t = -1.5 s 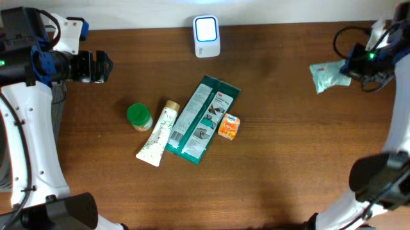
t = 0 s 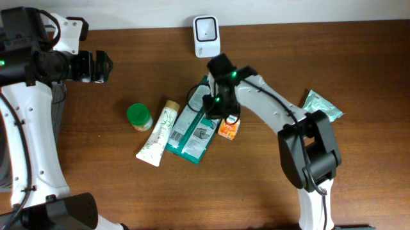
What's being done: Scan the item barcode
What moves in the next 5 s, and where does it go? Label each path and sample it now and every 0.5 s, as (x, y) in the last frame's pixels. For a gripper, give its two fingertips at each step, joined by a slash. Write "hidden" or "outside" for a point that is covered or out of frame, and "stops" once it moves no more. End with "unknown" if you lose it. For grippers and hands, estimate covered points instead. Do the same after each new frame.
small orange pack: (229, 127) (252, 116) (253, 110) (250, 109) (247, 110) (245, 110) (247, 100) (252, 75) hidden hidden hidden
robot's right gripper: (208, 117)/(210, 117) (252, 129)/(252, 129) (256, 94)/(258, 94) (267, 93)/(269, 93) (259, 119)/(260, 119) (249, 113)/(257, 113) (248, 113)/(248, 113) (258, 79)/(258, 79) (257, 86)/(257, 86) (226, 20)/(226, 20) (216, 27)/(216, 26)

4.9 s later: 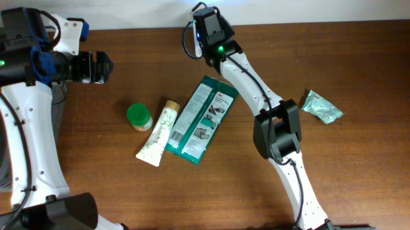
small orange pack: hidden hidden (236, 40) (294, 102) (305, 122) stops
green 3M package: (202, 119) (202, 119) (202, 119) (202, 119) (202, 119) (202, 119) (206, 118) (214, 115) (223, 111) (227, 110) (228, 111)
robot's left gripper: (74, 64)/(112, 65) (74, 64)/(112, 65) (74, 64)/(112, 65) (74, 64)/(112, 65) (74, 64)/(112, 65) (74, 65)/(112, 65) (74, 64)/(112, 65) (74, 64)/(112, 65) (76, 60)/(113, 61) (202, 83)/(202, 83) (210, 103)/(210, 103)
robot's right gripper: (217, 24)/(217, 24) (213, 29)/(213, 29) (277, 43)/(277, 43) (302, 107)/(302, 107) (298, 95)/(309, 98) (211, 105)/(211, 105) (200, 125)/(200, 125) (200, 133)/(201, 133) (225, 100)/(230, 100) (257, 103)/(260, 104) (256, 103)/(259, 104)

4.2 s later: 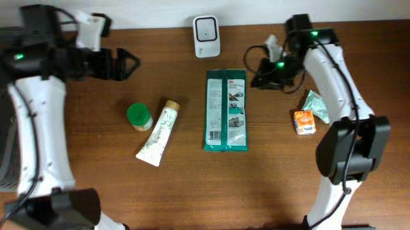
green 3M package: (226, 110) (227, 110) (228, 111) (229, 111) (230, 112) (236, 102) (245, 76) (254, 49) (232, 17) (204, 6) (194, 6)
robot's left gripper: (109, 57)/(138, 60) (214, 96)/(214, 96) (212, 104)/(212, 104) (213, 106)/(213, 106) (213, 106)/(213, 106) (178, 74)/(190, 73) (92, 67)/(121, 61) (88, 68)/(122, 62) stops
robot's right gripper: (250, 85)/(255, 86) (257, 105)/(260, 106) (256, 102)/(259, 103) (237, 114)/(242, 116) (227, 110)/(229, 111) (255, 94)/(255, 94) (265, 89)/(265, 89) (254, 46)/(254, 46) (215, 4)/(215, 4) (192, 8)/(193, 8) (188, 10)/(188, 10)

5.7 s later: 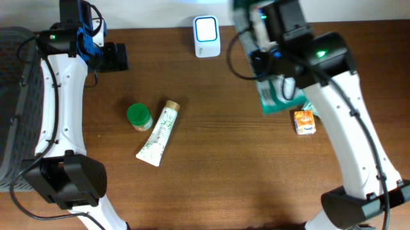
green 3M package: (269, 57) (306, 103) (315, 117) stops
white tube with gold cap: (159, 134) (159, 134) (159, 134) (159, 134) (159, 134) (176, 133) (206, 131) (217, 130) (217, 130) (217, 130) (211, 132)
robot's right gripper: (262, 58)/(263, 58) (316, 111)/(317, 111) (317, 101)/(338, 111) (203, 92)/(226, 96) (160, 125)/(173, 127) (162, 127)/(166, 127) (213, 118)/(223, 114) (228, 121)/(228, 121) (223, 130)/(223, 130) (219, 132)/(219, 132) (216, 128)/(229, 126)

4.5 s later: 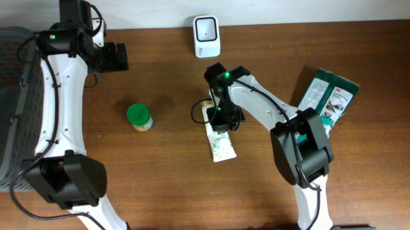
white tube with gold cap: (217, 130) (211, 132) (209, 132) (211, 130) (217, 129) (213, 129) (237, 125) (246, 123) (238, 126) (230, 128) (222, 131)
robot's left gripper: (87, 68)/(122, 62) (87, 67)/(122, 61) (106, 55)/(124, 52) (114, 62)/(132, 58) (125, 68)/(131, 66) (175, 84)/(175, 84) (174, 81)/(176, 81) (172, 81)/(177, 81) (170, 81)/(176, 81) (173, 82)/(174, 82) (198, 117)/(198, 117)
robot's right gripper: (219, 132)/(219, 132) (216, 128)/(229, 126) (212, 123)/(223, 123) (206, 121)/(206, 121) (225, 112)/(236, 112) (208, 125)/(218, 126) (235, 120)/(235, 120) (240, 118)/(246, 115) (209, 129)/(216, 126) (218, 120)/(223, 119) (235, 121)/(238, 121)

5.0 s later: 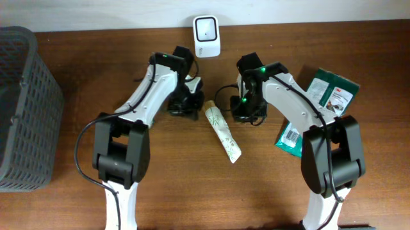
white tube with gold cap: (222, 131) (220, 130) (217, 127) (213, 125) (209, 125) (201, 123) (200, 124) (198, 125) (197, 124) (195, 124) (219, 125)
robot's left gripper: (198, 117)/(198, 117) (210, 120)/(210, 120) (209, 110)/(209, 110) (173, 73)/(173, 73) (156, 63)/(165, 64) (147, 64)/(171, 67) (144, 63)/(172, 66) (143, 61)/(171, 64) (94, 63)/(124, 59) stops
robot's right gripper: (235, 121)/(238, 121) (228, 121)/(231, 121) (212, 121)/(212, 121) (222, 120)/(228, 120) (227, 111)/(235, 111) (213, 112)/(219, 111) (198, 129)/(199, 129) (192, 133)/(195, 133) (207, 124)/(218, 124) (192, 128)/(192, 128) (219, 126)/(219, 126)

